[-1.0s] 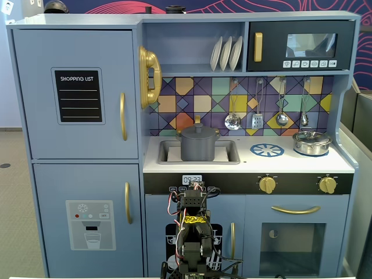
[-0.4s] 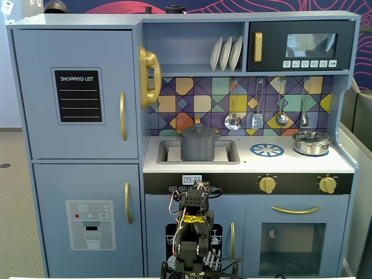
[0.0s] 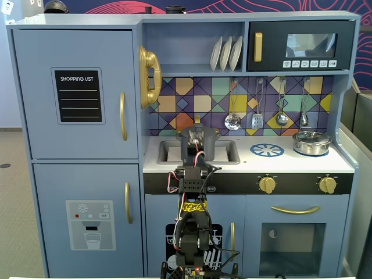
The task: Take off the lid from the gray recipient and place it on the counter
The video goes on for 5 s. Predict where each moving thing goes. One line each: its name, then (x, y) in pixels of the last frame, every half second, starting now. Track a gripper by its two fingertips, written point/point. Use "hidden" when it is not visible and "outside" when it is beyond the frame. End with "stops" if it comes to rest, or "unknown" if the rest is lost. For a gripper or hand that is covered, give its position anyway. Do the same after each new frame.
gray pot lid: (198, 132) (198, 132) (198, 132) (198, 132) (198, 132) (199, 130) (198, 127) (222, 123) (255, 135) (262, 150) (262, 157)
black robot gripper: (195, 156)/(199, 156) (192, 136)/(198, 136) (193, 129)/(207, 128) (195, 127)/(208, 127) (195, 126)/(207, 126) (195, 125)/(204, 125) (195, 121)/(201, 121) (218, 117)/(225, 118) (252, 129)/(258, 130) (258, 144)/(264, 145) (259, 150)/(266, 152)

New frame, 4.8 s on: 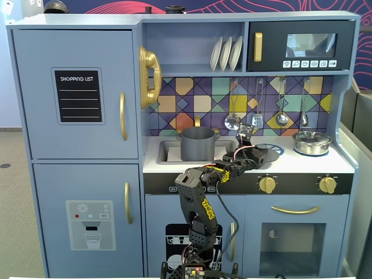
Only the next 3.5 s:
black robot gripper: (259, 148)/(266, 150) (260, 153)/(266, 155) (260, 153)/(270, 155) (259, 153)/(274, 156) (256, 144)/(269, 144) (220, 141)/(231, 140) (198, 174)/(205, 173) (194, 202)/(198, 202)

